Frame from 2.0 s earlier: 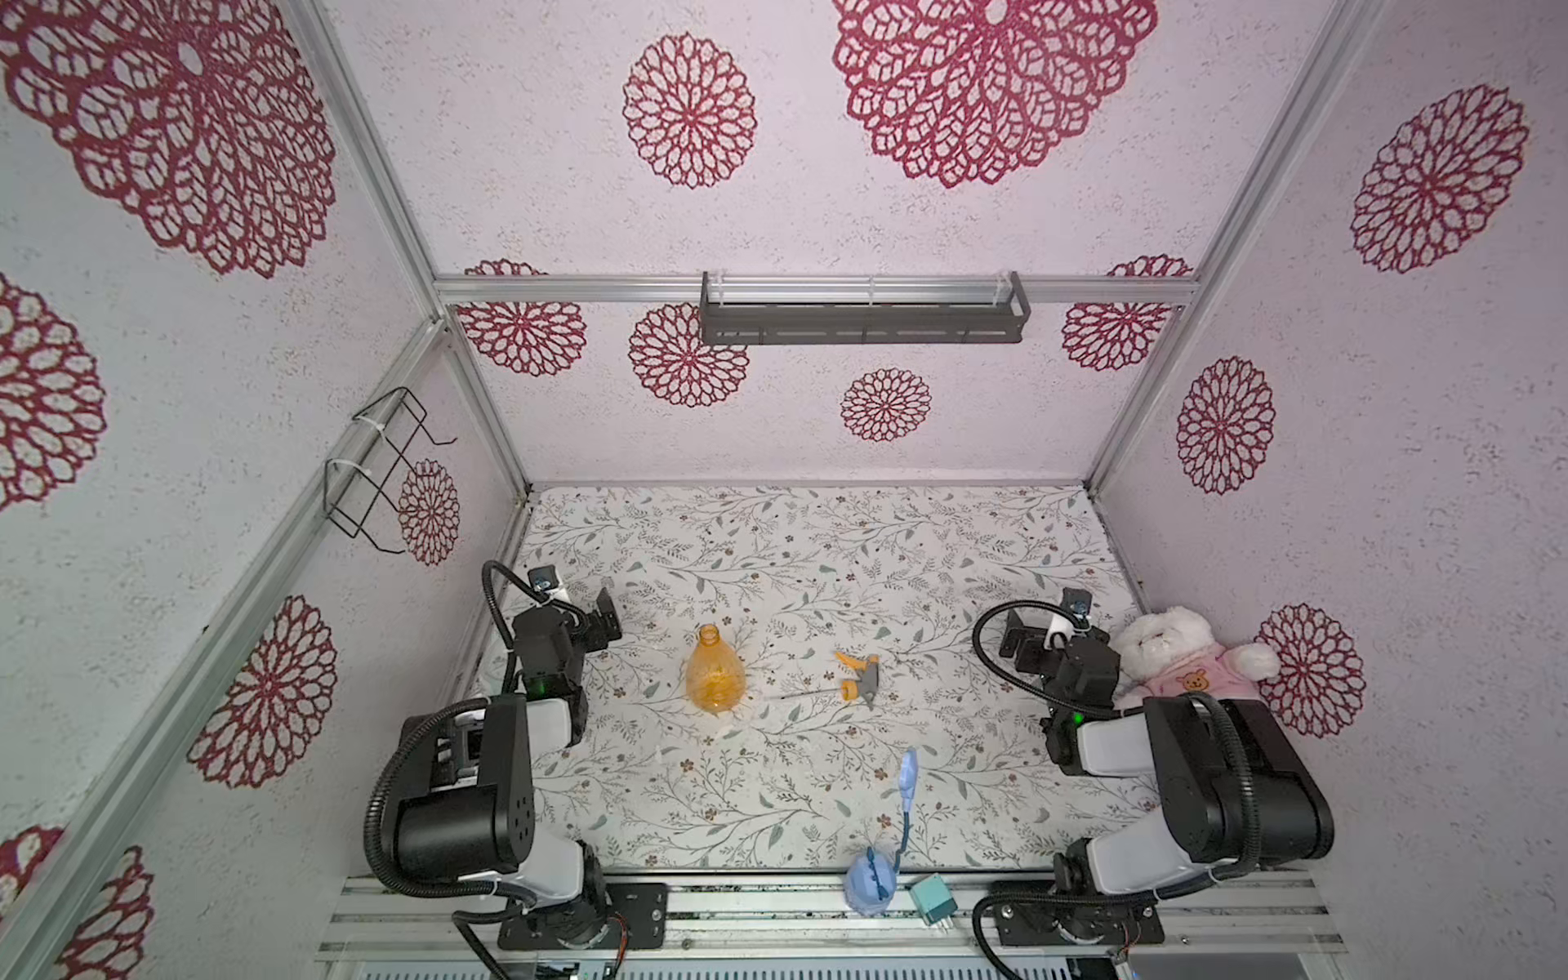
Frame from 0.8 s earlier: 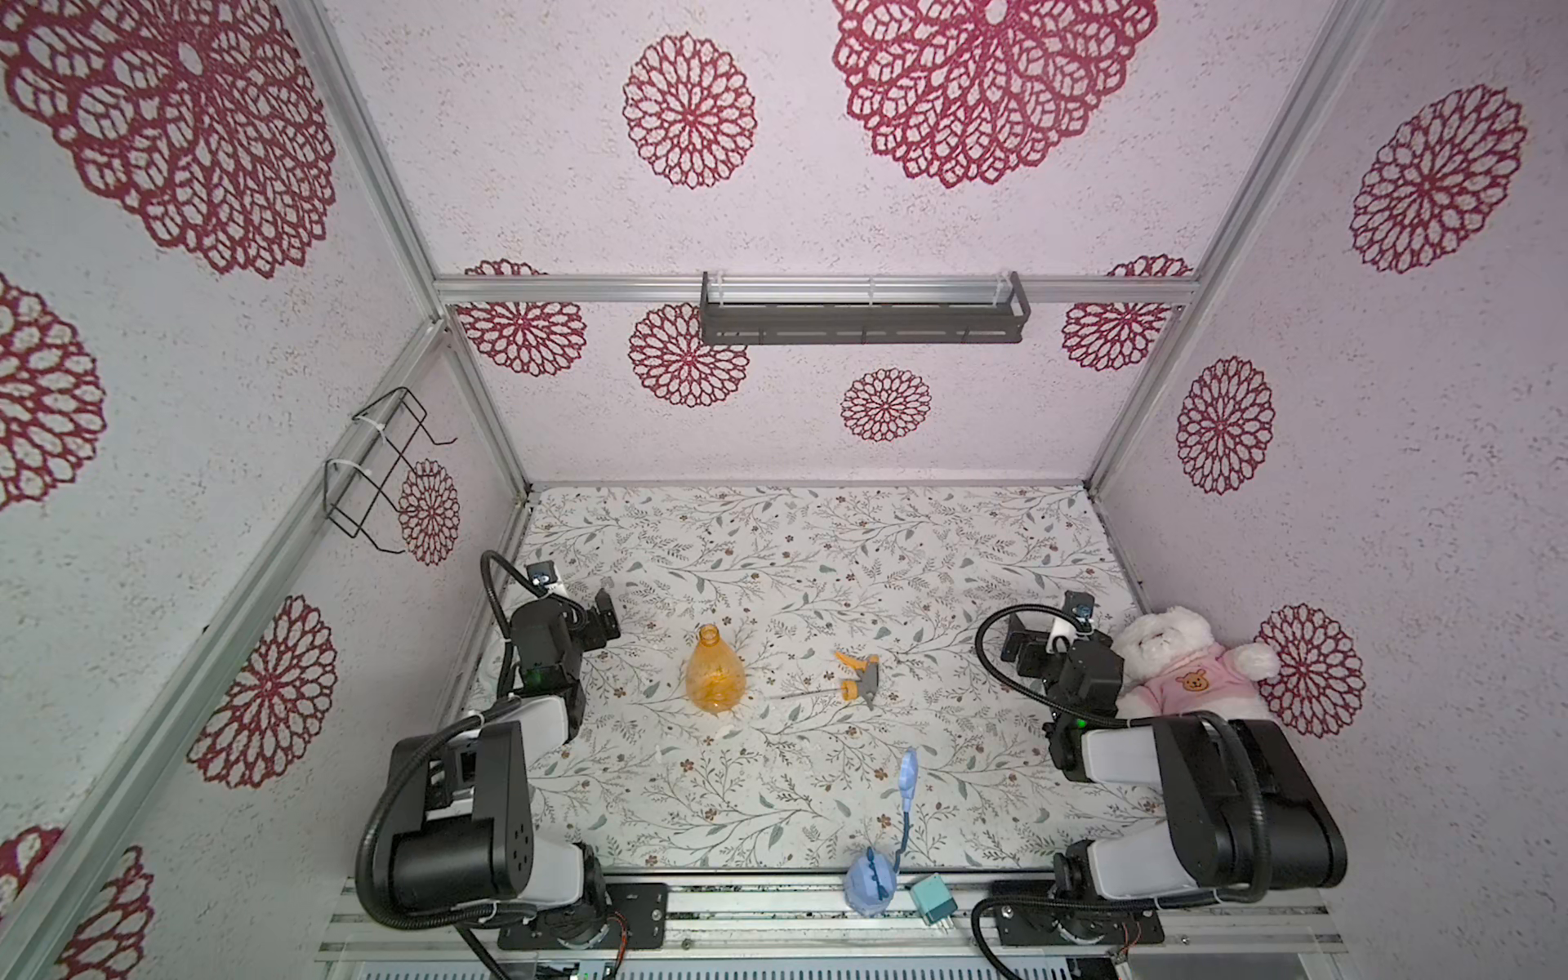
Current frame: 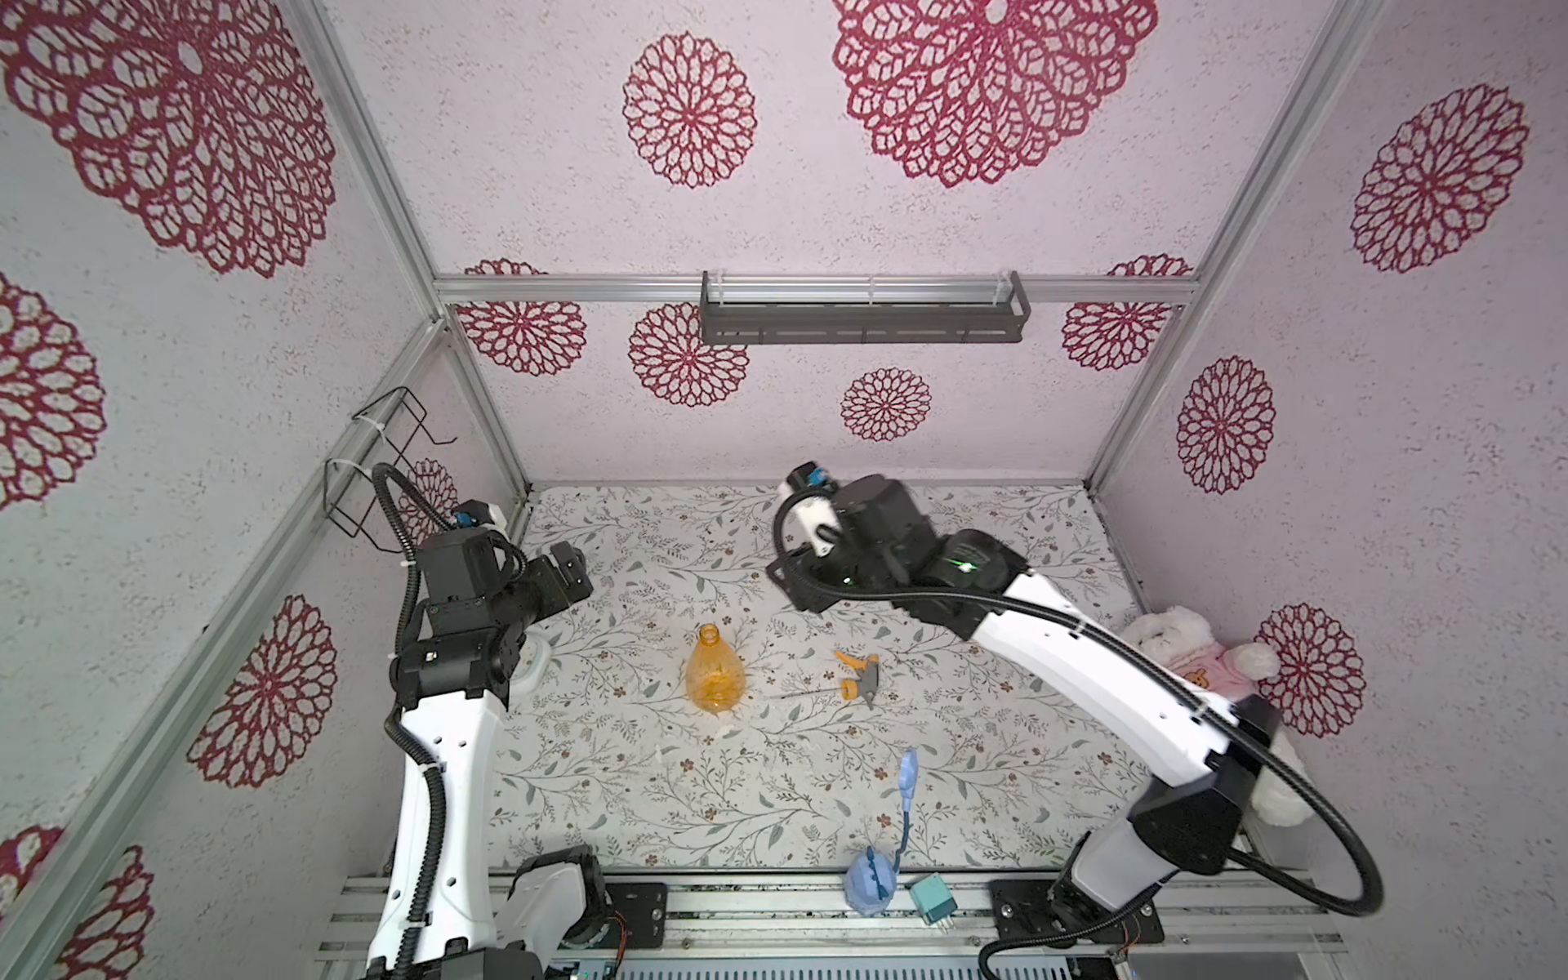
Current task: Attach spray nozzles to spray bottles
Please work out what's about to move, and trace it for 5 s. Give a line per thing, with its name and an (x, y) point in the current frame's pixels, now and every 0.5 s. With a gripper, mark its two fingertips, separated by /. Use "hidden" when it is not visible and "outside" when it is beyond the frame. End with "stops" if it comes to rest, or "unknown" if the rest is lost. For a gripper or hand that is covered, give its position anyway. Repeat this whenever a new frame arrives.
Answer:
orange translucent spray bottle: (713, 669) (713, 669) (713, 669) (711, 669) (715, 667) (784, 577) (793, 594) (785, 601) (788, 610) (798, 621) (804, 626)
robot's left gripper: (517, 586)/(580, 556) (522, 598)/(585, 569) (528, 597)/(591, 570) (531, 602)/(593, 575) (538, 602)/(599, 577) (643, 557)/(693, 580) (746, 574)/(777, 629) (768, 586)/(789, 644) (780, 590)/(796, 649) (801, 604)/(810, 667) (806, 610)/(813, 656)
robot's right gripper: (772, 572)/(807, 553) (699, 628)/(730, 605) (701, 638)/(727, 619) (704, 643)/(723, 630) (709, 638)/(722, 628) (794, 544)/(809, 537) (814, 558)/(827, 550) (806, 565)/(818, 555) (796, 571)/(807, 559) (788, 582)/(796, 568) (797, 584)/(804, 570)

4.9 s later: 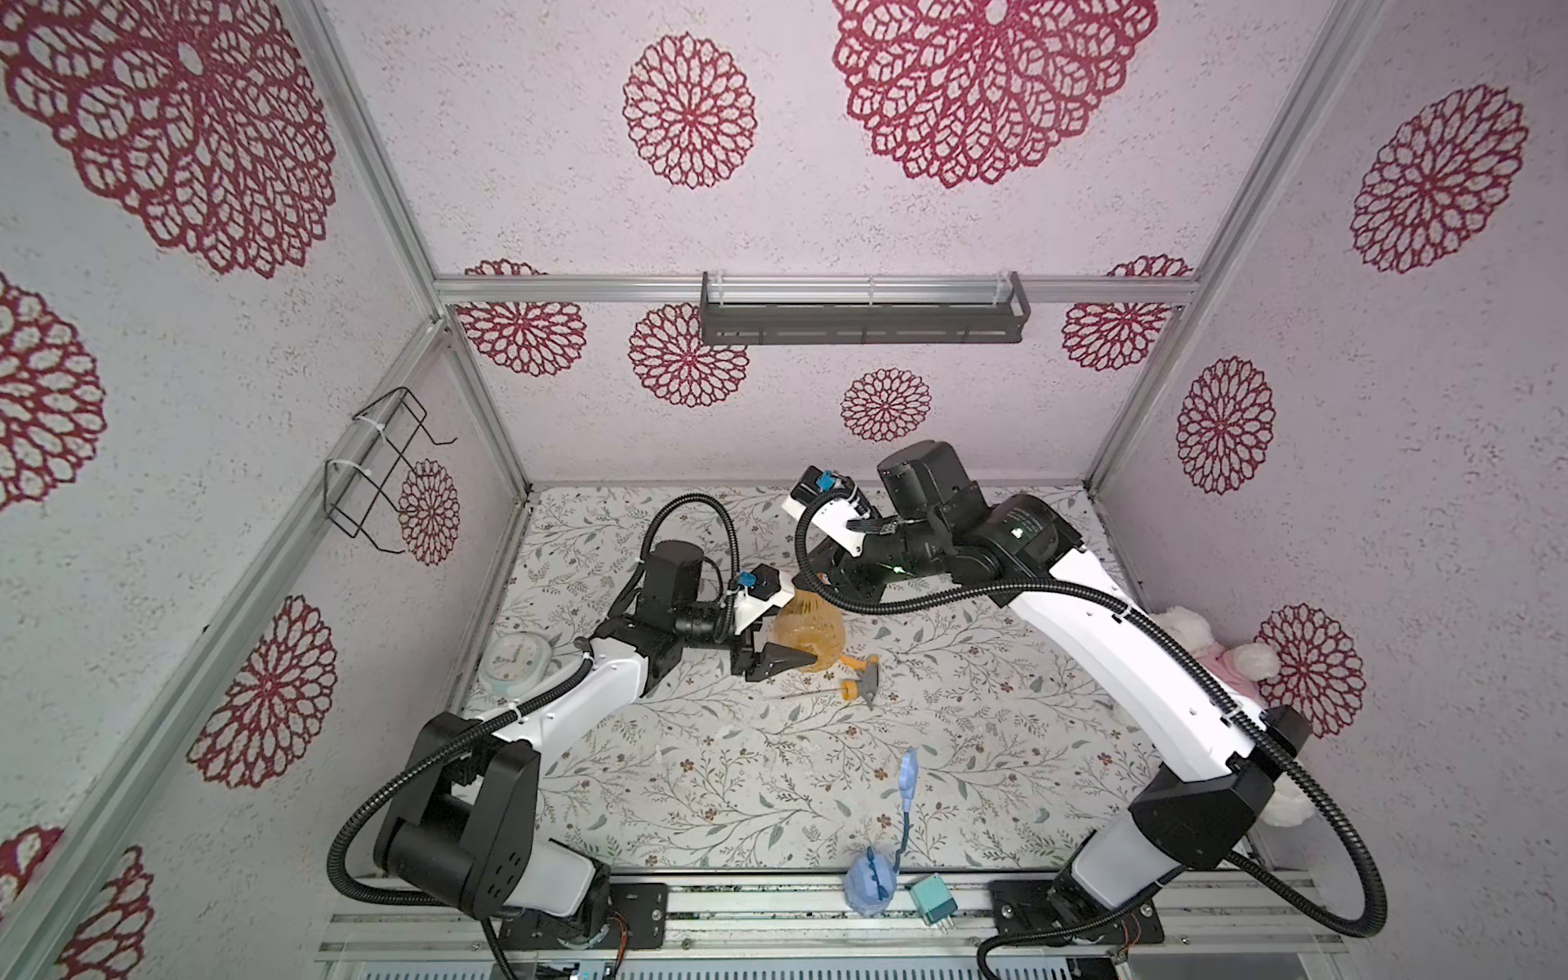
orange translucent spray bottle: (808, 627) (777, 619) (742, 601) (693, 559) (693, 559) (696, 563) (697, 567) (699, 570) (702, 573) (714, 575) (740, 580)
gray and orange spray nozzle: (855, 679) (855, 679) (855, 679) (855, 679) hidden (855, 679) hidden hidden (868, 665) (870, 604) (851, 508)
robot's left gripper: (806, 609)/(813, 655) (791, 606)/(804, 651) (705, 599)/(739, 630) (666, 575)/(707, 598) (666, 576)/(708, 600) (669, 580)/(710, 604) (670, 585)/(711, 609) (671, 587)/(711, 611) (675, 590)/(715, 614) (681, 589)/(720, 614) (707, 592)/(741, 622)
robot's right gripper: (796, 583)/(804, 569) (793, 602)/(818, 565) (892, 554)/(939, 568) (866, 664)/(888, 686) (842, 675)/(857, 701) (849, 671)/(862, 697) (855, 677)/(866, 701) (859, 690)/(866, 705) (864, 684)/(873, 699) (877, 601)/(892, 611) (853, 518)/(867, 515)

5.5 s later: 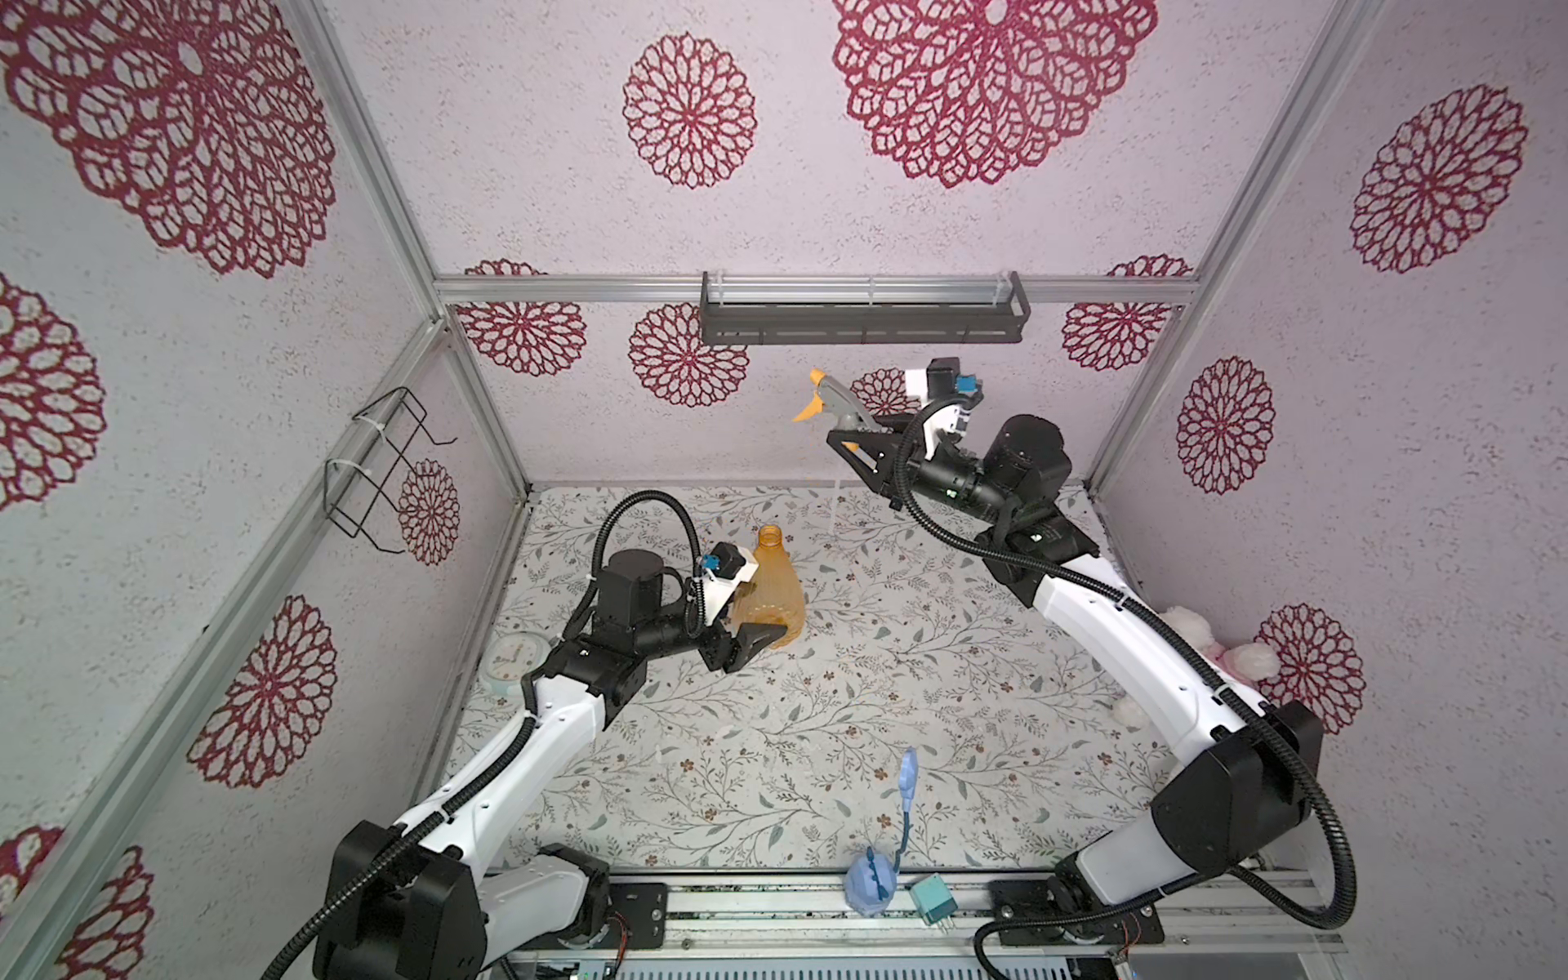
gray and orange spray nozzle: (833, 412) (817, 413) (801, 415) (786, 434) (776, 472) (771, 482) (770, 489) (772, 497) (772, 496) (772, 493) (777, 483)
robot's right gripper: (832, 434)/(841, 423) (804, 414)/(810, 397) (792, 429)/(797, 412) (784, 458)/(789, 442) (775, 498)/(777, 483) (773, 510)/(775, 495) (776, 512)/(778, 496) (777, 523)/(780, 506) (779, 522)/(781, 505) (778, 517)/(781, 500) (779, 509)/(787, 494)

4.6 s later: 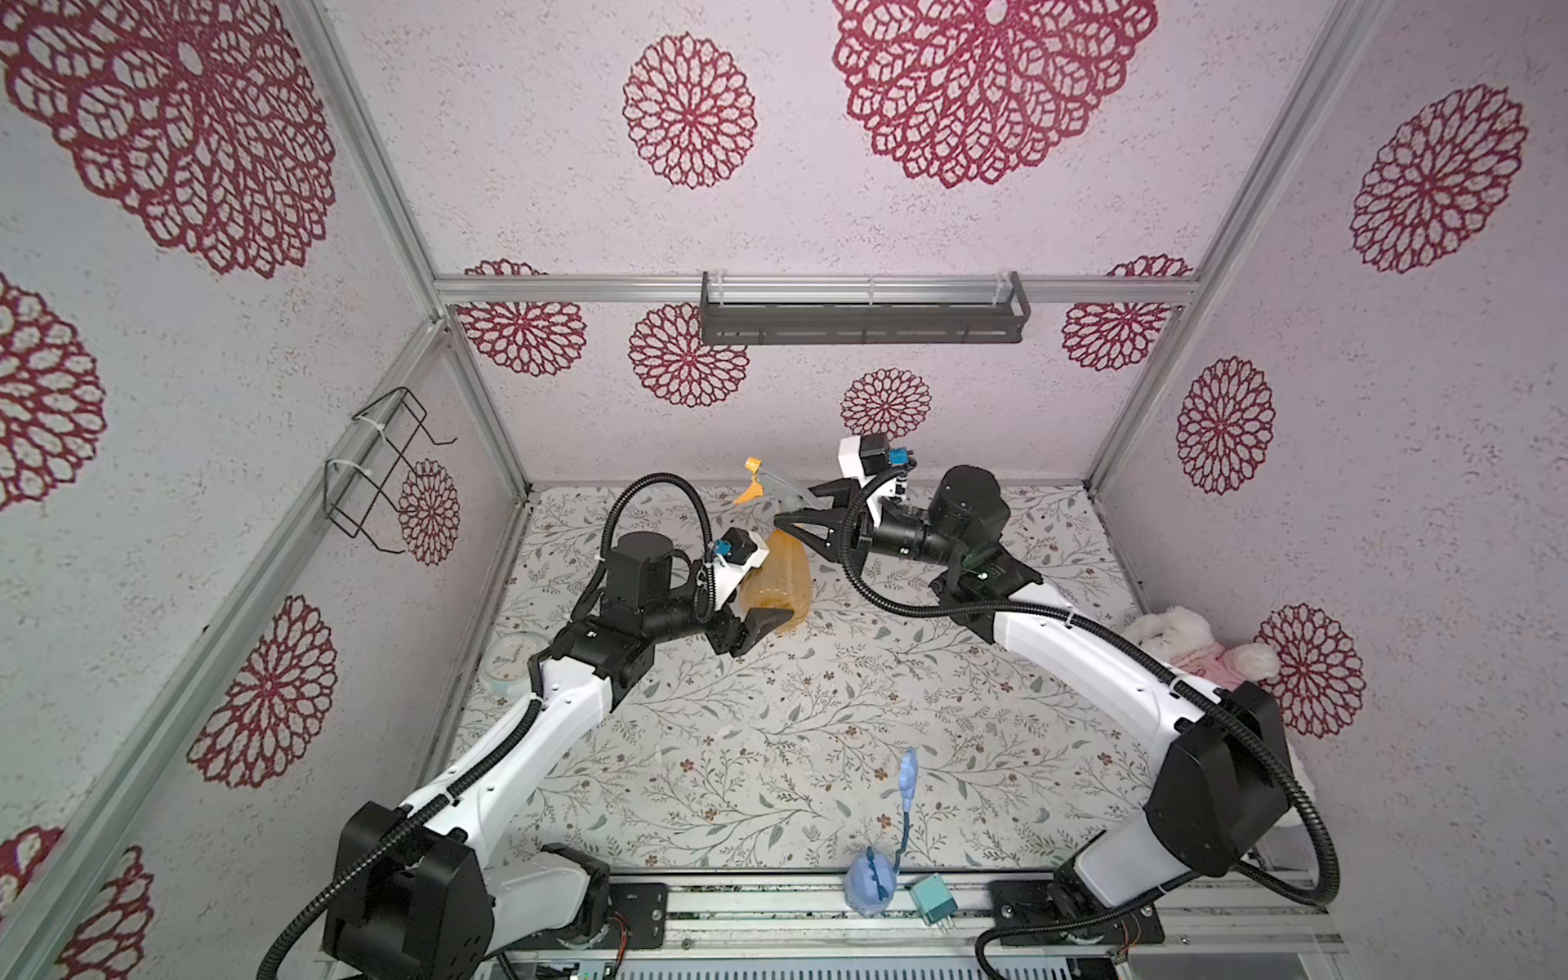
gray and orange spray nozzle: (772, 492) (777, 480) (777, 466) (781, 463) (781, 461) (781, 461) (779, 460) (780, 455) (786, 456) stops
robot's left gripper: (762, 571)/(789, 612) (760, 568)/(789, 607) (754, 559)/(785, 596) (754, 556)/(786, 593) (756, 553)/(788, 591) (761, 553)/(792, 591) (766, 547)/(795, 587) (769, 541)/(798, 581) (776, 537)/(803, 579) (781, 546)/(805, 591) (784, 548)/(807, 592)
robot's right gripper: (778, 516)/(782, 500) (778, 507)/(786, 492) (770, 493)/(783, 482) (772, 491)/(787, 481) (771, 488)/(787, 478) (774, 491)/(789, 478) (769, 508)/(786, 491) (780, 534)/(809, 498) (827, 539)/(841, 493) (822, 518)/(822, 473) (811, 508)/(808, 474)

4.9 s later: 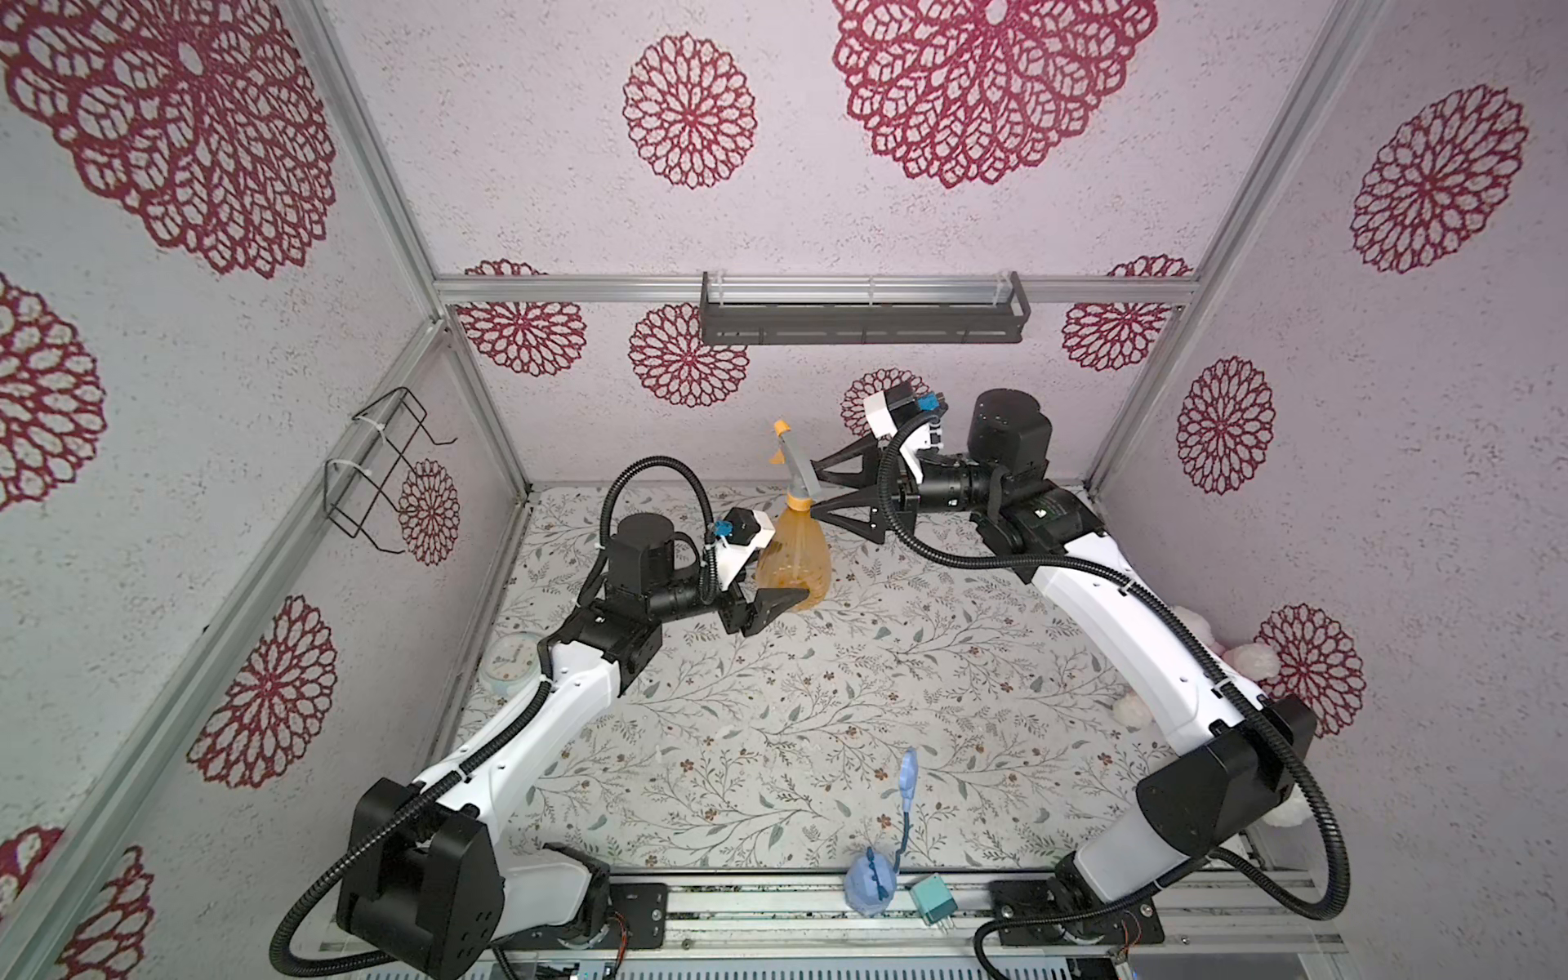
orange translucent spray bottle: (794, 559) (796, 559) (795, 560) (787, 555) (779, 542) (775, 533) (774, 527) (777, 525) (784, 542) stops
gray and orange spray nozzle: (794, 463) (796, 463) (796, 466) (793, 460) (787, 450) (786, 443) (787, 435) (782, 430) (784, 444) stops
robot's left gripper: (783, 549)/(806, 593) (785, 549)/(808, 593) (786, 551)/(808, 595) (774, 547)/(801, 587) (761, 535)/(794, 571) (754, 535)/(791, 567) (755, 526)/(792, 559) (761, 520)/(790, 558) (775, 535)/(795, 579) stops
robot's right gripper: (812, 509)/(810, 472) (800, 509)/(797, 484) (797, 507)/(795, 489) (789, 504)/(794, 487) (768, 486)/(781, 471) (765, 478)/(782, 469) (759, 504)/(795, 488) (845, 513)/(869, 478) (810, 509)/(810, 473) (791, 502)/(792, 463) (783, 497)/(785, 466)

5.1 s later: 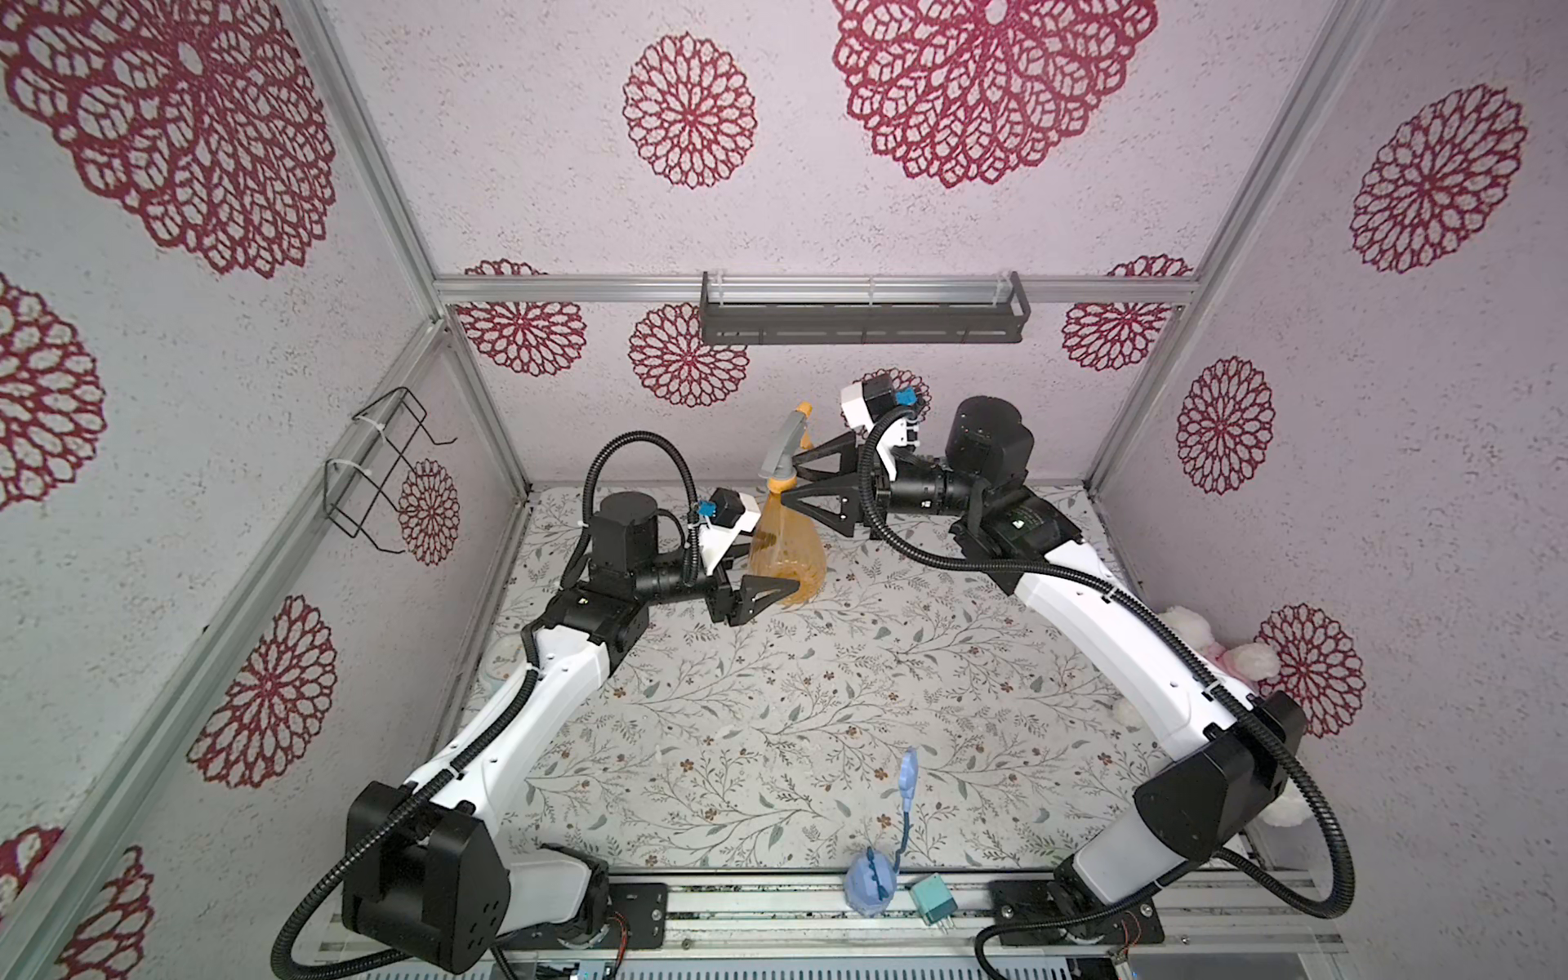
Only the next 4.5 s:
gray and orange spray nozzle: (787, 446) (787, 446) (784, 446) (794, 442) (796, 443) (797, 435) (798, 441) (804, 473) stops
robot's left gripper: (777, 541)/(796, 585) (777, 544)/(797, 586) (772, 541)/(795, 581) (755, 534)/(789, 567) (752, 536)/(789, 567) (753, 518)/(789, 550) (774, 521)/(790, 565) (787, 538)/(789, 590) stops
robot's right gripper: (783, 495)/(785, 466) (779, 491)/(782, 472) (775, 488)/(781, 472) (771, 478)/(787, 468) (777, 473)/(797, 469) (785, 511)/(828, 497) (929, 427)/(961, 397) (846, 441)/(839, 416) (825, 479)/(808, 452) (812, 496)/(793, 470)

